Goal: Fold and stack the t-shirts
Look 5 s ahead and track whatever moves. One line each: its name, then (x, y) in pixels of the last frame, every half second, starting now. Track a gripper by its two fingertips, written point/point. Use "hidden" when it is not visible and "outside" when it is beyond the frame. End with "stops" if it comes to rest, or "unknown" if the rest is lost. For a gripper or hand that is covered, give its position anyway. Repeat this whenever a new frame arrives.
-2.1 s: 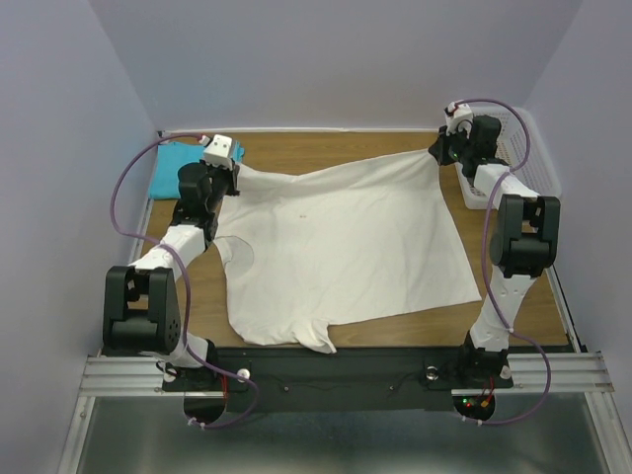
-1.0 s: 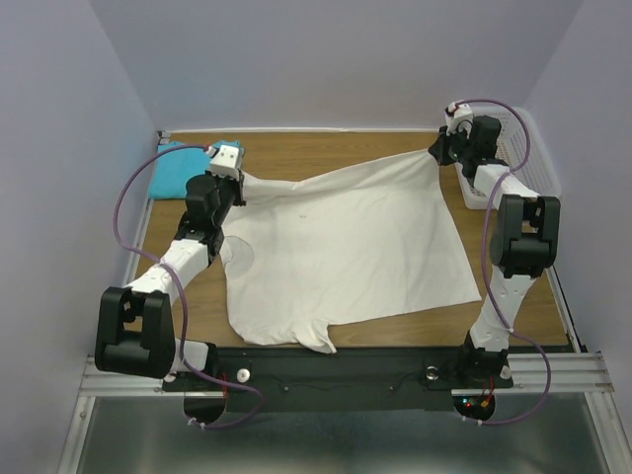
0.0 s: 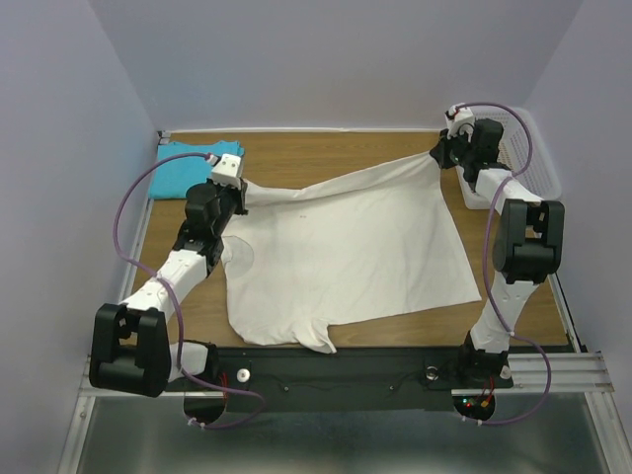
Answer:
robot's left gripper: (245, 183)/(245, 183) (250, 188)/(250, 188) (251, 190)/(251, 190) (250, 191)/(250, 191) (250, 192)/(250, 192) (250, 193)/(250, 193) (251, 193)/(251, 193) (253, 194)/(253, 194) (256, 202)/(256, 202) (259, 210)/(259, 210) (262, 214)/(262, 214)
robot's right gripper: (432, 151)/(432, 151) (430, 151)/(430, 151) (429, 158)/(429, 158) (432, 160)/(432, 160) (432, 165)/(432, 165) (432, 168)/(432, 168) (429, 171)/(438, 167) (429, 163)/(439, 157) (419, 175)/(429, 170) (418, 183)/(428, 178) (417, 192)/(427, 187)

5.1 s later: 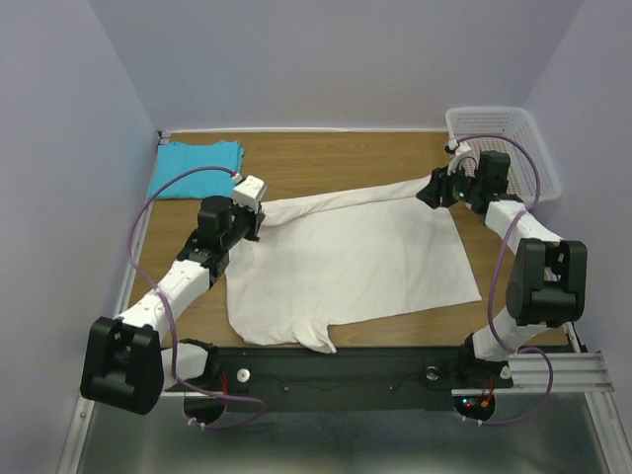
robot's left gripper: (264, 214)/(264, 214) (266, 216)/(266, 216) (271, 219)/(271, 219) (274, 225)/(274, 225) (259, 218)/(282, 231) (255, 200)/(280, 210) (238, 213)/(265, 221) stops
robot's right gripper: (417, 193)/(427, 189) (416, 195)/(426, 190) (416, 199)/(426, 194) (415, 203)/(426, 199) (416, 204)/(426, 199) (419, 185)/(430, 181) (426, 169)/(436, 167) (426, 173)/(436, 172) (429, 177)/(431, 177) (433, 177)/(433, 177) (432, 193)/(437, 192)

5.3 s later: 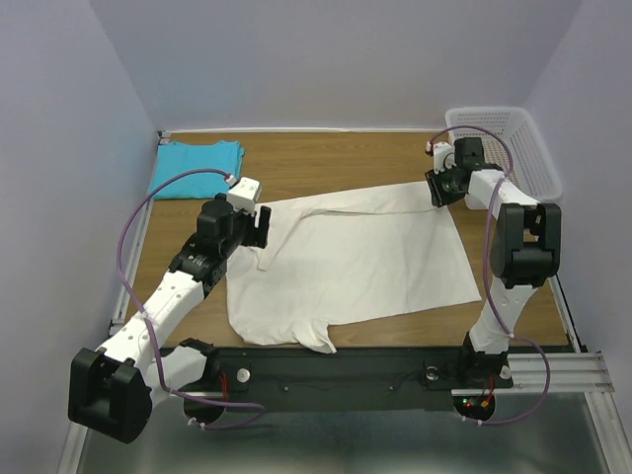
robot's left gripper: (242, 215)/(268, 224) (257, 222)/(281, 229) (266, 209)/(282, 209) (273, 212)/(278, 212) (279, 215)/(279, 215) (287, 233)/(287, 233) (299, 241)/(299, 241) (293, 242)/(303, 243) (259, 234)/(275, 232) (244, 241)/(263, 232) (246, 262)/(263, 252)
robot's right gripper: (434, 203)/(442, 200) (407, 213)/(416, 208) (402, 234)/(410, 230) (402, 233)/(410, 228) (403, 233)/(411, 228) (404, 232)/(413, 228) (405, 232)/(414, 227) (406, 232)/(415, 227) (407, 231)/(415, 227) (355, 234)/(363, 231) (308, 242)/(318, 246)

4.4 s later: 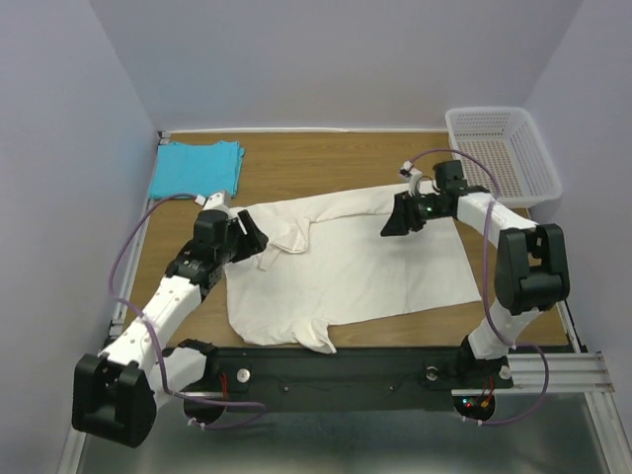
robot's left gripper: (247, 245)/(266, 239) (246, 263)/(264, 253) (248, 264)/(263, 256) (250, 263)/(265, 256) (252, 264)/(267, 256) (253, 264)/(268, 257) (249, 259)/(265, 252) (261, 253)/(273, 248) (273, 263)/(282, 260) (272, 264)/(281, 260) (266, 265)/(276, 262)
robot's right gripper: (381, 233)/(388, 230) (313, 242)/(323, 244) (300, 244)/(308, 248) (301, 247)/(302, 247) (309, 243)/(309, 243) (311, 240)/(313, 240) (322, 229)/(334, 229) (323, 224)/(326, 224) (304, 222)/(305, 222) (312, 236)/(313, 236) (316, 231)/(318, 231)

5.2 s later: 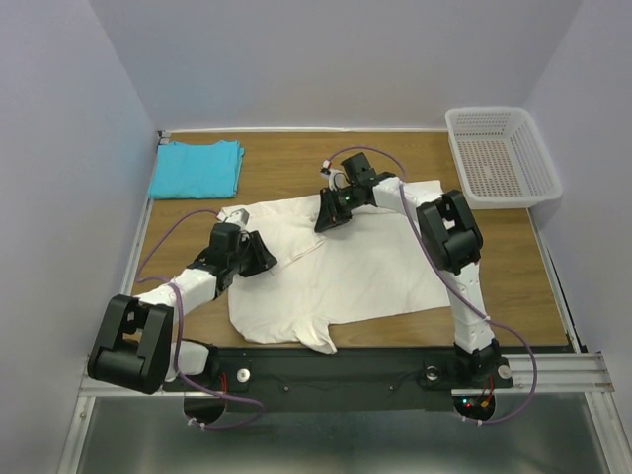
robot's left gripper: (266, 263)/(276, 260) (240, 233)/(265, 226) (226, 267)/(247, 248) (232, 307)/(250, 289) (243, 313)/(263, 299) (256, 260)/(276, 254) (226, 233)/(250, 226) (219, 235)/(243, 227) (221, 239)/(244, 230) (227, 244)/(250, 236) (230, 242)/(252, 234)
robot's right gripper: (315, 230)/(318, 230) (319, 215)/(325, 208) (405, 258)/(411, 237) (433, 304)/(438, 283) (422, 305)/(424, 286) (370, 330)/(355, 304) (339, 337)/(315, 311) (323, 337)/(307, 318) (317, 338)/(317, 338) (324, 293)/(324, 293) (321, 273)/(332, 255)

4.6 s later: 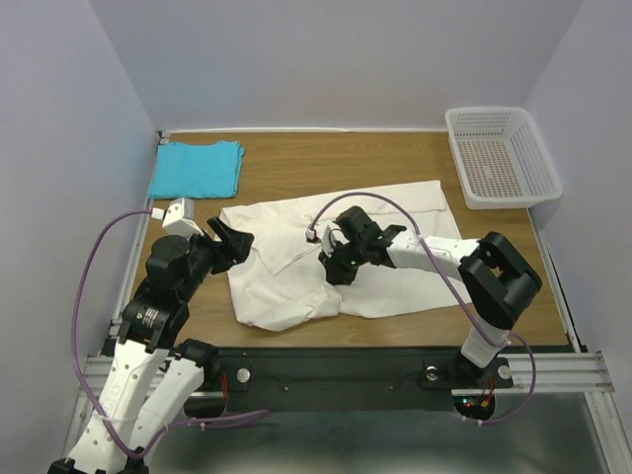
robot's left gripper: (230, 243)/(252, 235) (229, 241)/(252, 234) (217, 241)/(241, 233) (213, 243)/(238, 234) (218, 247)/(242, 239) (244, 259)/(264, 253) (274, 292)/(285, 283) (295, 297)/(307, 291) (327, 273)/(340, 285) (307, 290)/(309, 307) (311, 290)/(312, 301)
robot's right gripper: (326, 284)/(326, 284) (318, 257)/(328, 230) (306, 337)/(295, 313) (306, 330)/(302, 315) (302, 299)/(302, 299) (306, 269)/(311, 260) (326, 226)/(335, 212) (390, 227)/(402, 216) (406, 226)/(420, 216) (412, 227)/(426, 217) (416, 225)/(431, 216)

